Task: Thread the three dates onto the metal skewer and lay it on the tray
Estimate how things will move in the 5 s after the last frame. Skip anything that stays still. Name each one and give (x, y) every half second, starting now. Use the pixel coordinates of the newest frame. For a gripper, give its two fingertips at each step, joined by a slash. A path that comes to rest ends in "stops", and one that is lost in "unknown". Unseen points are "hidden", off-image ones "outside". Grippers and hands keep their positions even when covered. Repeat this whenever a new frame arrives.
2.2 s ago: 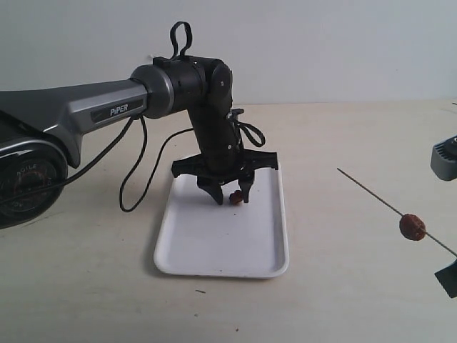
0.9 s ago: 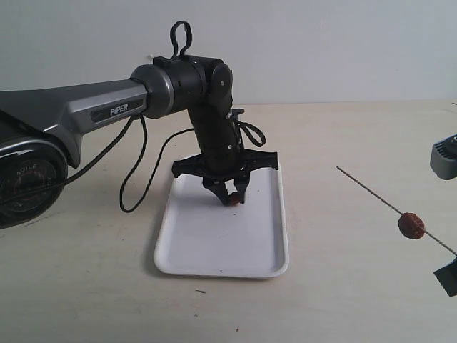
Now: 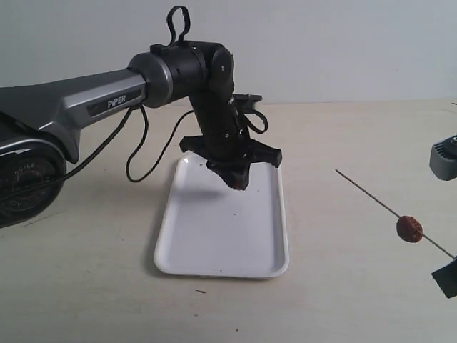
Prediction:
thin metal skewer: (435, 244) (406, 274) (406, 281) (408, 286) (379, 281) (364, 286) (356, 289) (344, 275) (346, 274) (338, 274) (318, 245)
large dark red date: (409, 229) (378, 259) (377, 266) (378, 271) (350, 265) (334, 269) (324, 272) (314, 258) (316, 257) (309, 257) (291, 233)
small dark red date: (238, 184) hidden hidden (266, 165) (228, 195) (221, 200) (223, 197) (222, 197) (223, 195) stops
robot's left gripper: (235, 185)/(247, 187) (244, 142)/(250, 151) (257, 144)/(260, 154) (272, 151)/(270, 163) (226, 196)/(214, 207) (228, 200)/(213, 208) (232, 194)/(217, 202) (230, 194)/(215, 202) stops
robot's right gripper: outside (434, 306)/(436, 305) (434, 309)/(435, 308) (437, 319)/(439, 318) (417, 315)/(418, 315) (387, 327)/(388, 326) (384, 324)/(385, 323) (370, 312)/(371, 311) (375, 309)/(376, 308) (364, 307)/(365, 306) (342, 272)/(344, 271)

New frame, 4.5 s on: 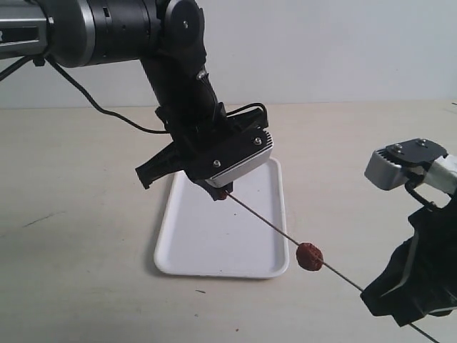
thin metal skewer: (338, 274) (318, 245) (297, 227) (294, 219) (309, 217) (350, 216) (401, 223) (422, 257) (435, 275) stops
large dark red date: (309, 257) (291, 233) (273, 216) (271, 209) (287, 206) (326, 204) (374, 211) (394, 244) (406, 260) (406, 257) (406, 257)
small dark red date: (221, 192) (222, 192) (241, 195) (258, 199) (274, 195) (312, 192) (359, 198) (378, 230) (390, 247) stops
robot's left gripper: (232, 190)/(217, 198) (233, 191)/(218, 199) (251, 193)/(236, 202) (267, 196)/(253, 207) (293, 168)/(261, 207) (259, 72)/(262, 117) (163, 41)/(203, 47) (198, 138)/(235, 134) (216, 138)/(251, 131) (227, 151)/(261, 145) (246, 142)/(278, 135)
robot's right gripper: (364, 307)/(365, 306) (342, 272)/(344, 271) (320, 251)/(321, 250) (316, 243)/(317, 242) (318, 241)/(319, 241) (363, 224)/(365, 224) (430, 243)/(432, 243) outside outside (456, 293)/outside (456, 293)/outside

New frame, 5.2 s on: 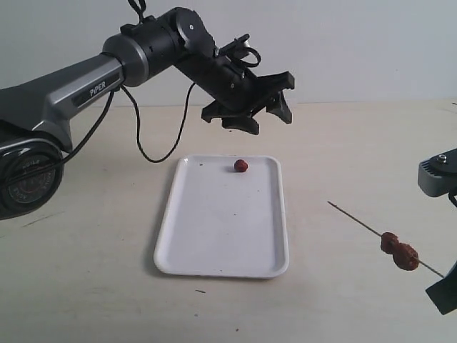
large dark red date: (406, 257) (402, 250) stops
robot's left gripper: (258, 131)/(291, 120) (276, 103)/(307, 85) (226, 124)/(259, 120) (238, 154)/(270, 159) (244, 157)/(276, 163) (221, 151)/(254, 158) (226, 160)/(260, 166) (225, 155)/(257, 162) (223, 161)/(256, 168) (229, 164)/(250, 170) (229, 164)/(250, 170)
robot's right gripper: (456, 293)/outside (452, 286)/(454, 286) stops

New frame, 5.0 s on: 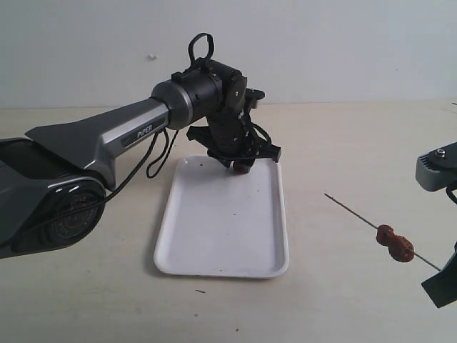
thin metal skewer: (431, 264) (431, 264) (431, 264) (430, 264) (431, 266) (436, 279) (437, 284) (418, 286) (392, 289) (390, 285) (388, 282)
large dark red date: (401, 249) (401, 249) (401, 249) (400, 248) (401, 250) (406, 265) (407, 270) (388, 272) (361, 275) (357, 270) (354, 265)
small dark red date: (386, 235) (386, 235) (386, 235) (385, 235) (386, 237) (389, 252) (389, 257) (370, 259) (343, 261) (338, 255) (334, 249)
small dark red date: (241, 166) hidden hidden hidden hidden hidden hidden hidden (232, 205) (234, 202) (236, 200)
robot's left gripper: (229, 164)/(250, 170) (232, 165)/(247, 170) (232, 160)/(245, 166) (231, 129)/(244, 138) (228, 135)/(241, 144) (276, 150)/(284, 162) (287, 134)/(292, 148) (241, 205)/(232, 221) (241, 203)/(226, 217) (236, 196)/(220, 210) (248, 197)/(231, 212)
robot's right gripper: (451, 285)/(453, 284) (451, 285)/(453, 284) (451, 285)/(453, 284) (451, 284)/(452, 283) (450, 284)/(452, 283) outside outside (435, 312)/(437, 311) (402, 317)/(403, 316) (401, 308)/(402, 307) (412, 315)/(413, 314)

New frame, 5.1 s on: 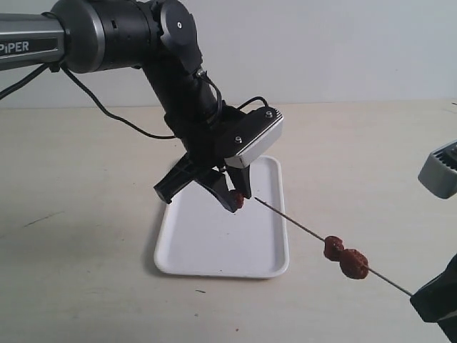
thin metal skewer: (388, 281) (387, 285) (380, 282) (381, 282) (381, 278) (382, 278) (375, 277) (359, 276) (348, 259) (337, 242) (326, 225)
large dark red date: (353, 264) (352, 269) (346, 265) (348, 265) (348, 262) (349, 261) (343, 260) (329, 259) (320, 242) (312, 226) (303, 209)
small dark red date: (333, 248) (332, 253) (325, 250) (327, 249) (328, 245) (328, 246) (324, 245) (311, 244) (304, 229) (296, 214) (288, 199)
small dark red date: (236, 199) (237, 199) (237, 199) (239, 199) (239, 199) (241, 197) (242, 196) (241, 194) (253, 193) (264, 192) (275, 190)
robot's left gripper: (248, 197)/(231, 212) (248, 197)/(232, 212) (249, 197)/(232, 212) (250, 197)/(234, 212) (251, 197)/(234, 211) (253, 195)/(237, 209) (256, 195)/(240, 209) (256, 194)/(240, 209) (263, 193)/(246, 208) (277, 193)/(261, 209) (290, 186)/(266, 215)
robot's right gripper: (412, 311)/(414, 310) (410, 317)/(411, 316) (405, 311)/(407, 310) (407, 313)/(408, 312) (407, 308)/(408, 307) (407, 308)/(409, 307) (404, 308)/(406, 307) (382, 307)/(384, 306) (353, 270)/(354, 269) (335, 249)/(336, 248) (333, 241)/(334, 240)

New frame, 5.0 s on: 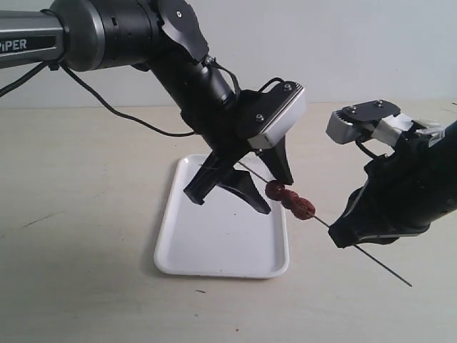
thin metal skewer: (326, 225) (320, 215) (314, 204) (293, 202) (261, 204) (230, 207) (221, 208) (227, 209) (234, 210) (238, 214) (237, 219)
small dark red date: (288, 199) (294, 196) (300, 193) hidden hidden hidden hidden hidden hidden hidden hidden
small dark red date: (275, 190) (282, 187) (289, 184) (276, 184) (252, 187) (227, 190) (221, 191) (227, 192) (233, 192) (235, 194) (231, 197)
robot's left gripper: (290, 186)/(266, 215) (296, 168)/(277, 205) (273, 149)/(274, 182) (162, 180)/(163, 181) (67, 119)/(68, 120) (38, 108)/(39, 108) (39, 107)/(40, 107) (40, 107)/(41, 107) (39, 104)/(40, 104) (38, 100)/(39, 100) (38, 99)/(39, 99)
robot's right gripper: (333, 241)/(334, 240) (331, 219)/(333, 218) (330, 221)/(331, 221) (287, 204)/(289, 204) (220, 210)/(221, 210) (212, 223)/(213, 223) (225, 222)/(226, 223) (228, 227)/(229, 228) (223, 224)/(233, 229) (211, 225)/(242, 238) (209, 229)/(243, 243)

